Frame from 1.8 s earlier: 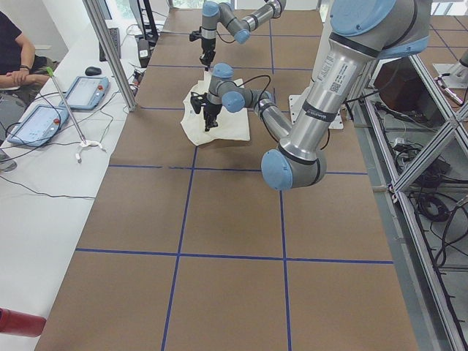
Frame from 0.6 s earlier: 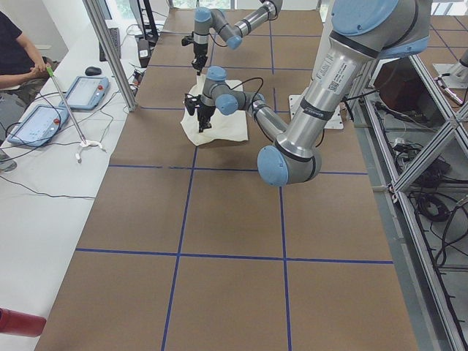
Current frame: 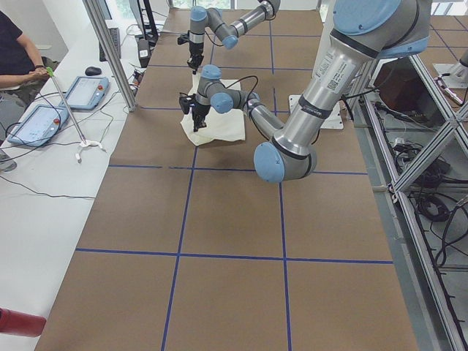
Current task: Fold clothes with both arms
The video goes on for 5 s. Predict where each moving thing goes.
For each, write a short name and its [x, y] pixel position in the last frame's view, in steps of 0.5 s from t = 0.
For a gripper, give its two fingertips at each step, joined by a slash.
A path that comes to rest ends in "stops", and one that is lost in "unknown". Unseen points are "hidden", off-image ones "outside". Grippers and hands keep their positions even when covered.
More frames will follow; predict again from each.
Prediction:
cream shirt: [214, 110] [213, 110] [213, 110] [213, 111] [212, 111] [212, 112] [212, 112] [212, 112] [212, 112] [221, 107] [230, 102]
robot's left gripper: [194, 131]/[194, 131] [191, 133]/[190, 132] [190, 131]/[190, 131] [192, 133]/[190, 129] [194, 135]/[189, 122] [195, 131]/[189, 118] stops
robot's right gripper: [194, 74]/[194, 74] [191, 75]/[192, 75] [191, 75]/[192, 75] [191, 77]/[194, 75] [194, 77]/[202, 73] [219, 81]/[225, 76] [228, 84]/[234, 78] [231, 84]/[233, 82] [232, 82]/[232, 82] [246, 79]/[246, 79] [271, 71]/[271, 71]

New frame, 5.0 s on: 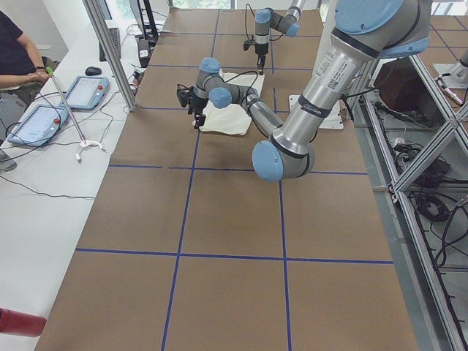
cream shirt: [230, 102] [241, 98] [251, 94] [253, 93] [252, 93] [252, 94] [252, 94] [250, 94] [244, 98] [237, 103] [229, 107]
robot's left gripper: [196, 129]/[191, 116] [199, 127]/[194, 113] [221, 124]/[215, 110] [258, 123]/[250, 113] [265, 125]/[259, 118] [263, 126]/[258, 120] [262, 124]/[259, 121] [259, 122]/[258, 122] [240, 123]/[240, 123] [208, 122]/[208, 122] [185, 117]/[185, 117]
robot's right gripper: [270, 72]/[270, 72] [291, 70]/[291, 69] [277, 66]/[279, 62] [259, 58]/[263, 55] [257, 57]/[261, 54] [257, 56]/[260, 53] stops

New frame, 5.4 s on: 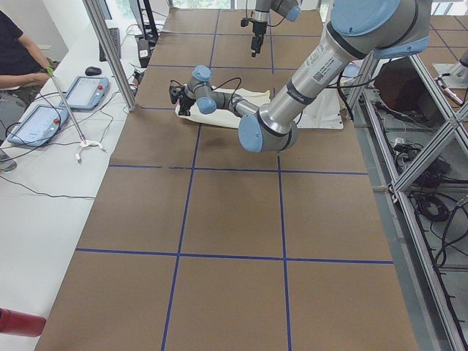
robot's left gripper: [180, 115]/[180, 114] [173, 122]/[171, 117] [176, 125]/[173, 110] [191, 122]/[188, 107] [203, 111]/[201, 96] [207, 111]/[205, 96] [208, 111]/[206, 96] [209, 112]/[207, 97] [211, 113]/[209, 98] [215, 113]/[213, 99] [216, 113]/[214, 98]
robot's right gripper: [254, 58]/[258, 54] [253, 59]/[257, 55] [250, 62]/[255, 59] [248, 80]/[252, 72] [255, 96]/[256, 86] [259, 99]/[259, 88] [261, 98]/[260, 87] [261, 97]/[260, 85] [258, 93]/[257, 81] [254, 90]/[254, 78] [250, 85]/[250, 72]

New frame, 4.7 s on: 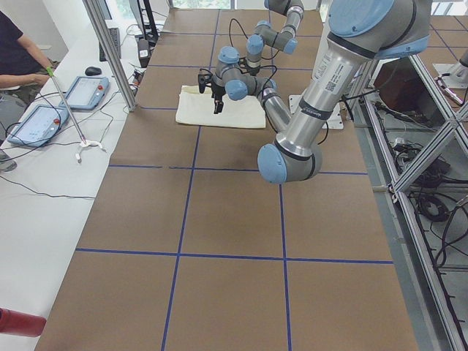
robot's left gripper: [216, 113]/[213, 99] [216, 112]/[214, 98] [231, 122]/[226, 107] [255, 126]/[248, 114] [266, 128]/[259, 118] [265, 130]/[259, 121] [263, 128]/[260, 124] [263, 125]/[262, 124] [264, 122]/[264, 121] stops
robot's right gripper: [253, 88]/[252, 76] [249, 82]/[249, 70] [250, 77]/[249, 67] [249, 76]/[249, 67] [249, 76]/[248, 66] [248, 75]/[248, 66] [248, 75]/[248, 65] [248, 75]/[248, 65] [254, 81]/[257, 73] [260, 90]/[267, 82] [260, 98]/[267, 90]

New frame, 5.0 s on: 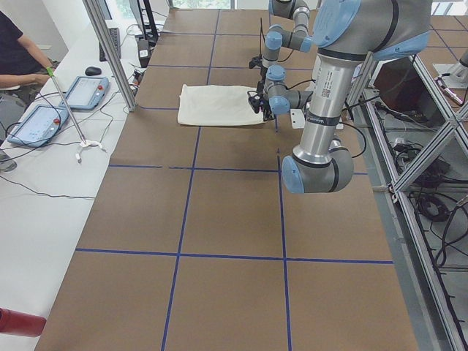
cream shirt: [223, 105] [223, 105] [223, 105] [223, 105] [223, 105] [224, 105] [227, 106] [232, 108] [235, 109] [231, 109] [223, 110]
robot's left gripper: [265, 120]/[265, 120] [265, 120]/[265, 120] [265, 120]/[265, 119] [265, 120]/[265, 119] [265, 119]/[265, 118] [265, 118]/[265, 118] [267, 116]/[267, 116] [280, 110]/[280, 110] [281, 108]/[281, 107] [256, 102]/[256, 102] [227, 105]/[227, 105]
robot's right gripper: [260, 97]/[267, 90] [260, 100]/[267, 92] [261, 100]/[269, 93] [262, 101]/[269, 93] [264, 100]/[267, 96] [264, 98]/[264, 98] [263, 96]/[263, 96] [270, 91]/[270, 91] [267, 88]/[268, 88] [244, 83]/[244, 83] [222, 87]/[222, 87]

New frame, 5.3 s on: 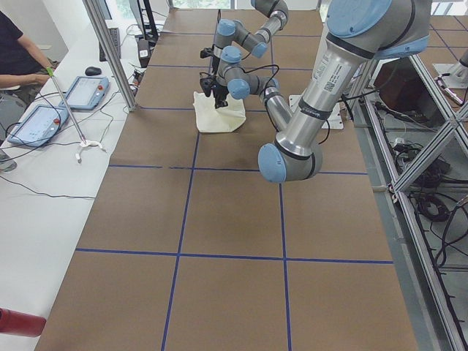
cream shirt: [219, 111] [215, 111] [211, 110] stops
robot's left gripper: [216, 108]/[216, 108] [204, 113]/[203, 113] [200, 116]/[200, 115] [188, 122]/[185, 115] [173, 129]/[169, 115] [173, 134]/[170, 119] [176, 135]/[173, 120] stops
robot's right gripper: [214, 91]/[214, 91] [204, 94]/[205, 94] [199, 97]/[200, 96] [191, 92]/[197, 89] [190, 89]/[200, 84] [205, 102]/[212, 93] [208, 104]/[213, 94] [204, 99]/[208, 88] stops

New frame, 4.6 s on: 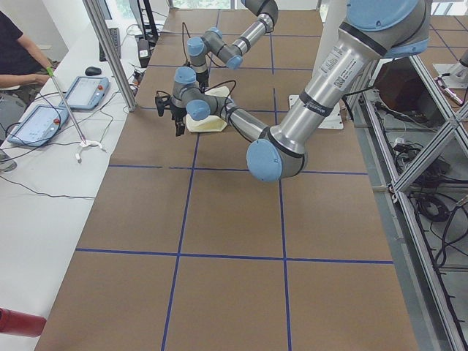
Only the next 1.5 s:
robot's right gripper: [204, 99]/[207, 88] [205, 100]/[208, 88] [199, 95]/[202, 83] [188, 86]/[191, 75]

